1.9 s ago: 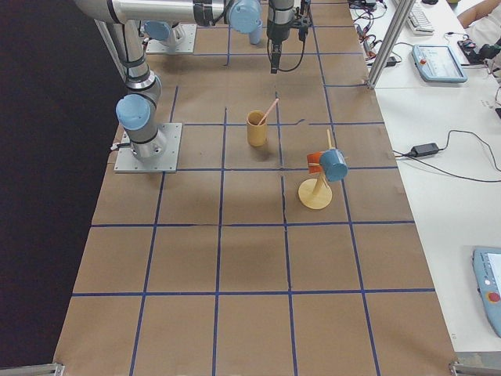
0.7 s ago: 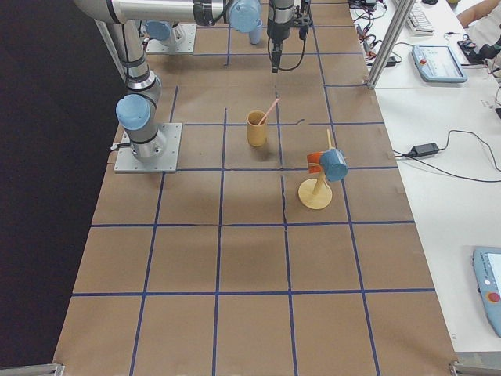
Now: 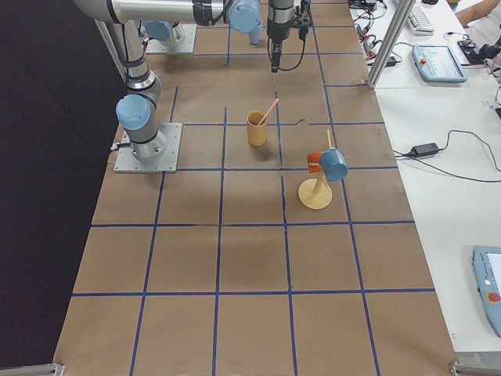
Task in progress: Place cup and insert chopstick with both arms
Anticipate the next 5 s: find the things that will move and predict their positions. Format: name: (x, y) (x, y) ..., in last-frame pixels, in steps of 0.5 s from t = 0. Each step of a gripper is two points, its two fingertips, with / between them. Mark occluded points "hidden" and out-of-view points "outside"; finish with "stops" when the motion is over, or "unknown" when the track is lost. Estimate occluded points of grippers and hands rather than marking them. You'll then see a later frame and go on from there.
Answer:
right gripper: (275, 73)/(275, 66) (274, 73)/(274, 66) (274, 73)/(274, 67) (274, 76)/(273, 67) (275, 79)/(272, 68) (275, 83)/(272, 68) (278, 90)/(272, 75) (280, 98)/(272, 82) (282, 105)/(272, 88) (280, 108)/(271, 91) (278, 111)/(270, 95)

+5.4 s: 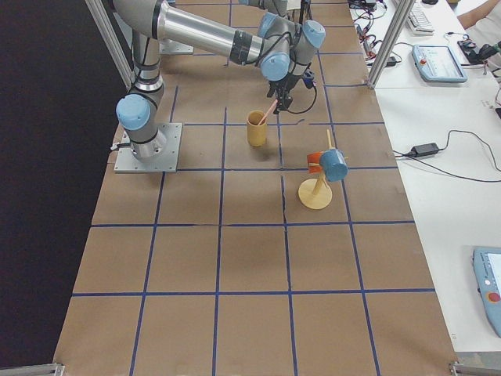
pink chopstick: (265, 116) (265, 117) (265, 117) (269, 110) (280, 89) (288, 70) (290, 55) (292, 40) (284, 46) (279, 52) (275, 58)
right gripper: (276, 114)/(269, 97) (275, 111)/(270, 100) (274, 109)/(272, 102) (277, 98)/(276, 95) (286, 75)/(286, 71) (293, 55)/(292, 51) (293, 42)/(292, 39) (294, 30)/(293, 27) (287, 34)/(286, 30) (281, 38)/(281, 35) (278, 44)/(277, 41)

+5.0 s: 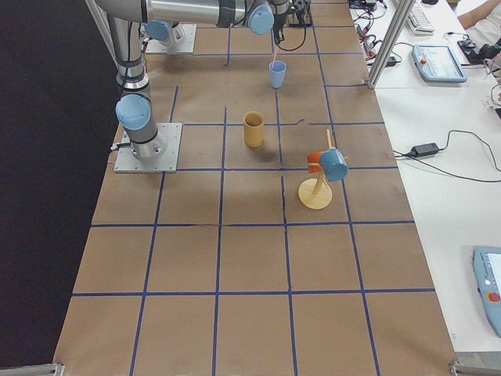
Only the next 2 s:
pink chopstick: (275, 58) (274, 62) (274, 67) stops
right gripper: (278, 44)/(277, 41) (278, 51)/(277, 46) (278, 58)/(277, 51) (277, 65)/(276, 57) (271, 68)/(271, 60)

